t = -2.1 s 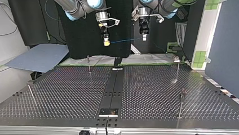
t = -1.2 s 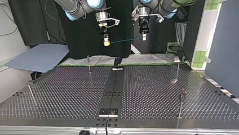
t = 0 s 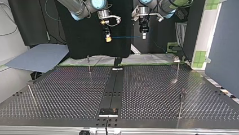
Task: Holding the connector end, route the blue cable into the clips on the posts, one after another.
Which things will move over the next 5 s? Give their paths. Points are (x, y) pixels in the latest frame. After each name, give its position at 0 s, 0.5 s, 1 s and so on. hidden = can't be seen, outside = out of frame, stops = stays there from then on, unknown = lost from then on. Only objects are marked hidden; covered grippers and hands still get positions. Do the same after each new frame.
blue cable: (135, 37) (136, 38) (138, 39) (142, 41) (146, 45) (150, 51) (155, 57) (159, 64) (163, 71) (165, 76) (165, 79)
robot's left gripper: (144, 37) (143, 37) (145, 39) (150, 40) (156, 47) (163, 52) (169, 61) (179, 70) (188, 78) (196, 85) (198, 89)
robot's right gripper: (108, 38) (109, 36) (110, 39) (114, 47) (117, 52) (119, 56) (123, 62) (125, 68) (129, 74) (134, 76) (134, 78)

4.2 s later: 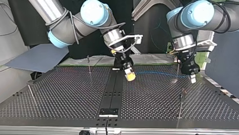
blue cable: (164, 74) (165, 77) (165, 80) (165, 82) (165, 82) (165, 82) (165, 82) (165, 83) (165, 85) (164, 89) (163, 91)
robot's left gripper: (192, 80) (198, 88) (199, 91) (199, 93) (197, 92) (195, 92) (195, 92) (196, 95) (197, 99) (199, 103) (199, 104)
robot's right gripper: (131, 75) (134, 76) (133, 79) (133, 81) (133, 80) (133, 80) (133, 80) (132, 82) (130, 84) (127, 86) (125, 90)

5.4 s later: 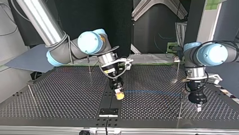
blue cable: (161, 92) (161, 95) (161, 94) (161, 92) (162, 94) (164, 96) (165, 98) stops
robot's left gripper: (198, 109) (200, 109) (198, 108) (198, 109) (199, 102) (195, 95) (189, 83) (191, 81) (187, 83) (184, 83) (184, 83)
robot's right gripper: (121, 94) (118, 96) (117, 98) (119, 98) (119, 96) (119, 96) (118, 96) stops

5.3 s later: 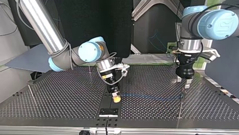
blue cable: (165, 99) (165, 99) (167, 99) (170, 98) (171, 97) (172, 97) (172, 97) (173, 97) (173, 96) (172, 96) (172, 94)
robot's left gripper: (183, 83) (183, 82) (171, 82) (161, 88) (158, 89) (158, 96) (161, 99) (163, 100) (163, 100) (164, 100) (160, 97)
robot's right gripper: (118, 97) (118, 96) (119, 96) (121, 96) (124, 96) (125, 96) (125, 97) (125, 97) (125, 97) (124, 97) (121, 97)

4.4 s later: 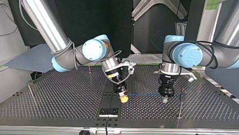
blue cable: (173, 96) (172, 94) (171, 92) (170, 91) (169, 90) (167, 89) (166, 87) (164, 85) (163, 83) (161, 81) (157, 79)
robot's left gripper: (164, 100) (163, 99) (156, 93) (149, 89) (144, 82) (138, 72) (134, 68) (130, 62) (127, 56) (124, 56) (119, 50)
robot's right gripper: (125, 96) (121, 97) (120, 92) (118, 86) (113, 79) (111, 72) (109, 63) (106, 61) (104, 58) (101, 52) (96, 48)

